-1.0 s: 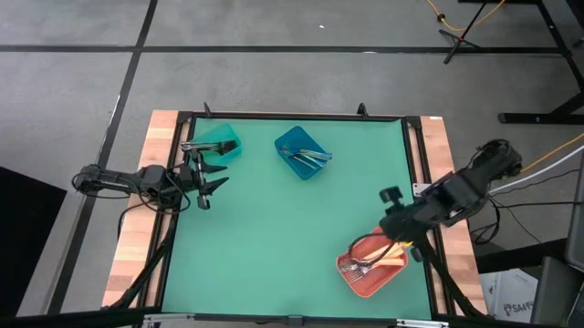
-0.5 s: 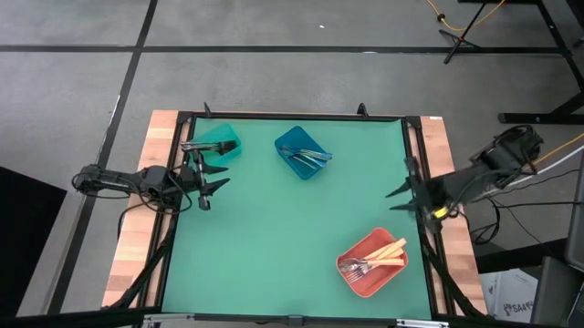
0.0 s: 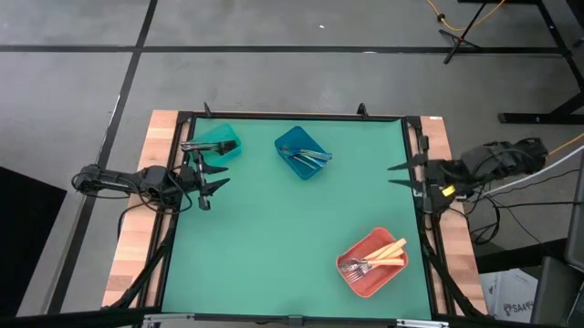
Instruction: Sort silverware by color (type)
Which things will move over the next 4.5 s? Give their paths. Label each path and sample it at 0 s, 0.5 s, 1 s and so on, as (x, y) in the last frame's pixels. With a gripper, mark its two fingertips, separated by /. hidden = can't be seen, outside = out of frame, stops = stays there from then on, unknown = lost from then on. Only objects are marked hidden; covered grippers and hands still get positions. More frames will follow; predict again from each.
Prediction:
robot's right gripper: (387, 183)/(386, 174) (384, 177)/(385, 169) (383, 179)/(383, 171) (372, 186)/(373, 178) (367, 182)/(368, 174) (364, 181)/(365, 174) stops

